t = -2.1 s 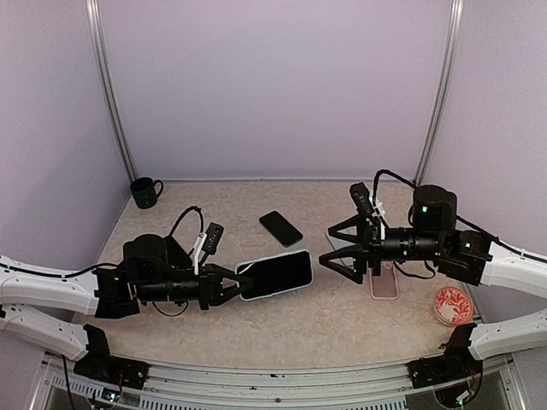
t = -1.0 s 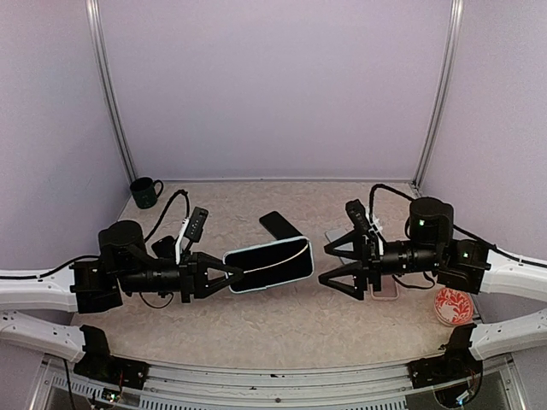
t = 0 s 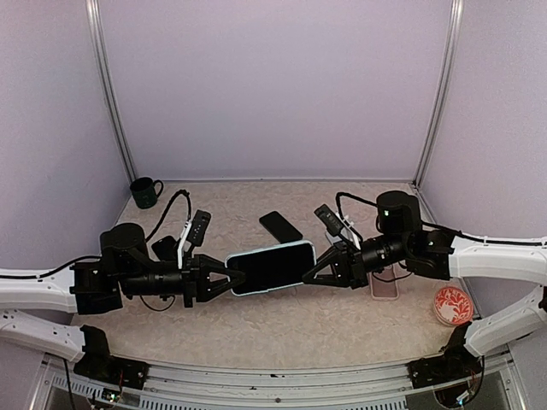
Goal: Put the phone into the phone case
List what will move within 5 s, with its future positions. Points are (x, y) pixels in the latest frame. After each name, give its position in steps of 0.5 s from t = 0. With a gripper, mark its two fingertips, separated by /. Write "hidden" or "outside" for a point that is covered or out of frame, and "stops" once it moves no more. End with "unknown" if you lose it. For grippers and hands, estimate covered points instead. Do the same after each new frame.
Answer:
phone in light blue case: (271, 268) (269, 273) (272, 282) (277, 289) stops
robot's left gripper: (243, 275)/(244, 277) (245, 282)/(247, 284) (248, 286)/(249, 287) (254, 291)/(256, 292) stops
robot's right gripper: (303, 279)/(303, 278) (304, 283)/(306, 262) (322, 288)/(329, 243) (303, 317)/(302, 269) (290, 317)/(292, 269) (289, 315)/(291, 267) (285, 315)/(287, 269) (280, 309)/(283, 269) (280, 314)/(281, 270) (279, 313)/(281, 269) (279, 309)/(281, 268)

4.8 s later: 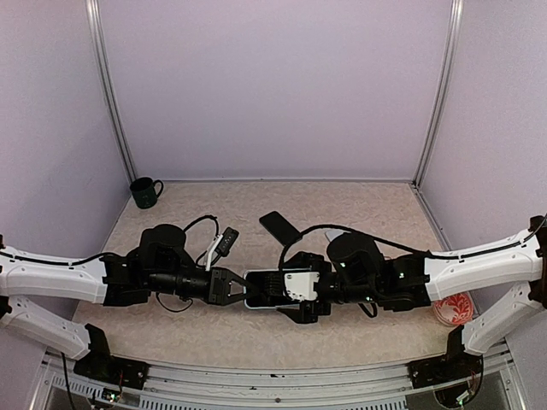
phone in light blue case: (279, 289) (279, 289) (279, 289) (299, 256) (333, 210) (360, 197) (367, 202) (366, 210) stops
robot's left gripper: (256, 290)/(257, 291) (255, 290)/(257, 290) (253, 284)/(259, 284) (232, 259)/(241, 258) (213, 273)/(223, 272) (204, 279)/(212, 278) (201, 277)/(209, 275) (200, 277)/(208, 275) (202, 278)/(210, 276) (207, 283)/(217, 281) (210, 285)/(221, 283)
robot's right gripper: (278, 310)/(281, 268) (280, 307)/(282, 269) (281, 308)/(283, 272) (293, 288)/(300, 255) (334, 207)/(353, 190) (354, 205)/(371, 195) (360, 215)/(377, 208) (357, 212)/(377, 204) (366, 203)/(387, 201) (382, 211)/(394, 210) (385, 226)/(397, 225)

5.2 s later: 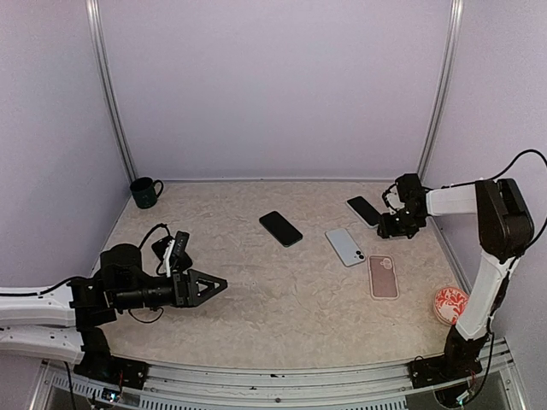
silver-blue phone: (345, 247) (345, 247) (345, 247) (345, 247) (345, 247) (343, 249) (341, 251) (339, 254) (335, 256) (327, 263) (317, 272)
robot's left gripper: (214, 285)/(226, 284) (220, 285)/(232, 284) (219, 281)/(230, 280) (218, 281)/(230, 280) (217, 279)/(229, 278) (220, 284)/(236, 284) (223, 280)/(240, 280) (225, 278)/(243, 278) (226, 279)/(244, 278) (228, 279)/(248, 277) (238, 281)/(259, 278)
robot's right gripper: (378, 233)/(393, 231) (342, 245)/(367, 237) (336, 249)/(362, 240) (333, 253)/(358, 243) (334, 251)/(354, 243) (333, 251)/(353, 243) (331, 254)/(350, 246) (329, 257)/(348, 249) (325, 260)/(344, 251) (317, 268)/(335, 257) (308, 278)/(325, 265)

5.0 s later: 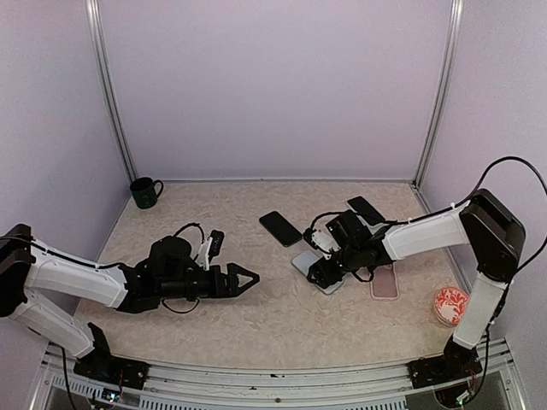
silver-blue phone: (318, 272) (308, 273) (298, 274) (287, 274) (280, 266) (277, 265) (275, 266) (277, 268) (277, 272) (273, 277) (273, 282)
robot's left gripper: (237, 281)/(258, 278) (248, 285)/(267, 281) (251, 282)/(269, 278) (252, 278)/(268, 273) (252, 276)/(264, 271) (256, 267)/(264, 263) (263, 263)/(264, 262) (264, 267)/(265, 266) (268, 258)/(271, 260) (273, 281)/(276, 284) (278, 290)/(280, 292)
robot's right gripper: (309, 278)/(325, 265) (296, 280)/(312, 264) (291, 285)/(306, 267) (283, 288)/(298, 268) (277, 278)/(295, 259) (269, 281)/(288, 262) (267, 283)/(288, 262) (266, 274)/(298, 249) (294, 237)/(321, 235) (283, 251)/(305, 261) (278, 268)/(298, 279)

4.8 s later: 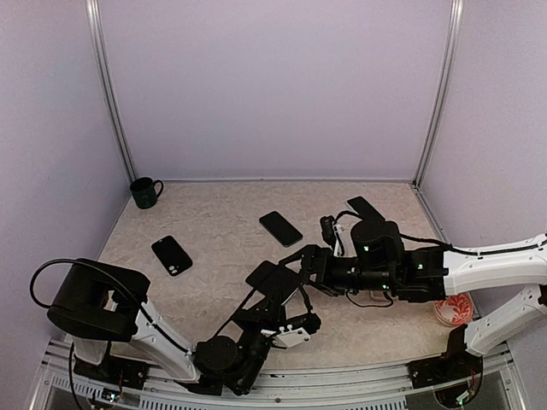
silver-blue phone: (273, 282) (271, 281) (269, 280) (281, 269) (303, 250) (317, 236) (293, 256) (283, 268) (280, 272) stops
robot's left gripper: (279, 291)/(281, 293) (277, 289)/(279, 292) (278, 291)/(280, 293) (270, 283)/(287, 302) (243, 252)/(284, 279) (237, 243)/(259, 257) (242, 258)/(242, 276) (250, 257)/(248, 275) (257, 261)/(256, 270) (259, 269)/(259, 270) (256, 267)/(256, 269)
robot's right gripper: (280, 265)/(300, 276) (276, 276)/(291, 285) (279, 279)/(283, 282) (286, 279)/(287, 280) (320, 247)/(321, 248) (328, 241)/(330, 241) (308, 260)/(309, 259) (303, 271)/(303, 269) (299, 272)/(299, 271) (297, 274)/(296, 272) (299, 279)/(299, 265)

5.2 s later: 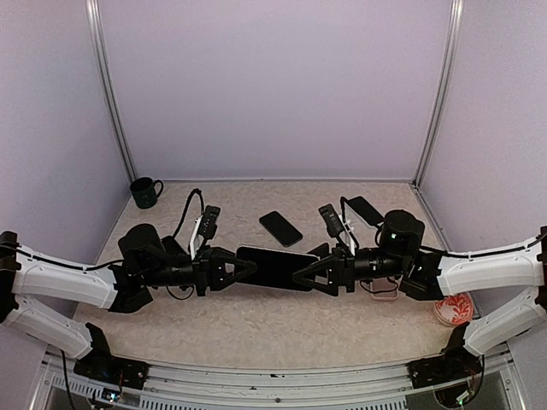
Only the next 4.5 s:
silver-blue phone: (276, 268) (275, 267) (279, 264) (290, 256) (306, 250) (309, 255) (309, 255) (309, 253) (311, 250) (328, 242)
black phone case: (172, 255) (172, 255) (172, 255) (172, 255) (172, 255) (172, 255) (172, 255) (172, 256) (197, 252) (247, 269)
robot's left gripper: (255, 264)/(255, 266) (255, 262)/(255, 263) (237, 240)/(245, 251) (155, 256)/(170, 234) (138, 272)/(159, 246) (152, 270)/(174, 253) (155, 270)/(170, 260) (163, 268)/(165, 267) (185, 264)/(185, 264) (227, 272)/(227, 273)
robot's right gripper: (294, 276)/(293, 264) (288, 269)/(288, 268) (291, 267)/(291, 267) (301, 252)/(302, 251) (318, 252)/(318, 251) (321, 257)/(321, 257) (320, 258)/(321, 257) (321, 255)/(322, 255) (322, 252)/(322, 251) (338, 244)/(338, 243)

